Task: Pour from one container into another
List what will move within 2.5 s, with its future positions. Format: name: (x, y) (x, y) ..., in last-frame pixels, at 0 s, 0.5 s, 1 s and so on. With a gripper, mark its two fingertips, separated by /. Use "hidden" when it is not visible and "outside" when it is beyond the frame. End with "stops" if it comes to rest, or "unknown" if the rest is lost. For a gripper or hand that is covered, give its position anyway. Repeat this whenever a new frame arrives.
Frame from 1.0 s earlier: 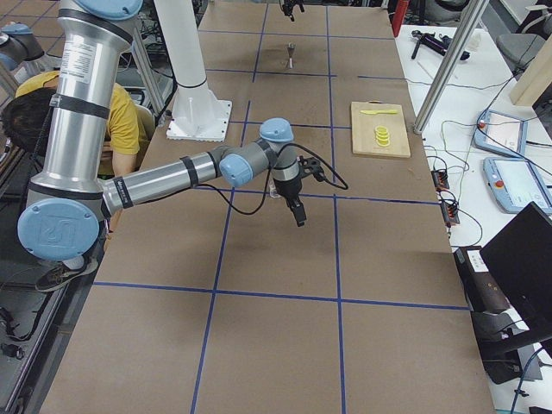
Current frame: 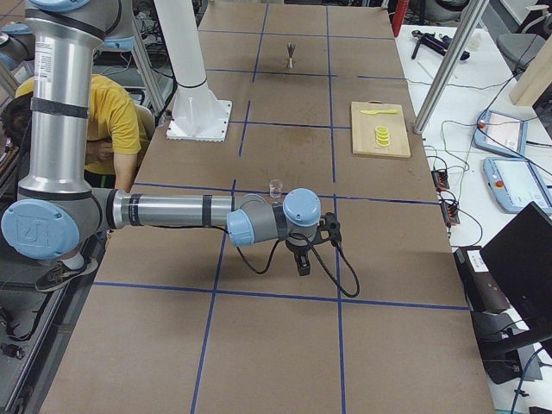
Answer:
robot's left gripper: outside/(313, 5) outside outside/(304, 4) stops

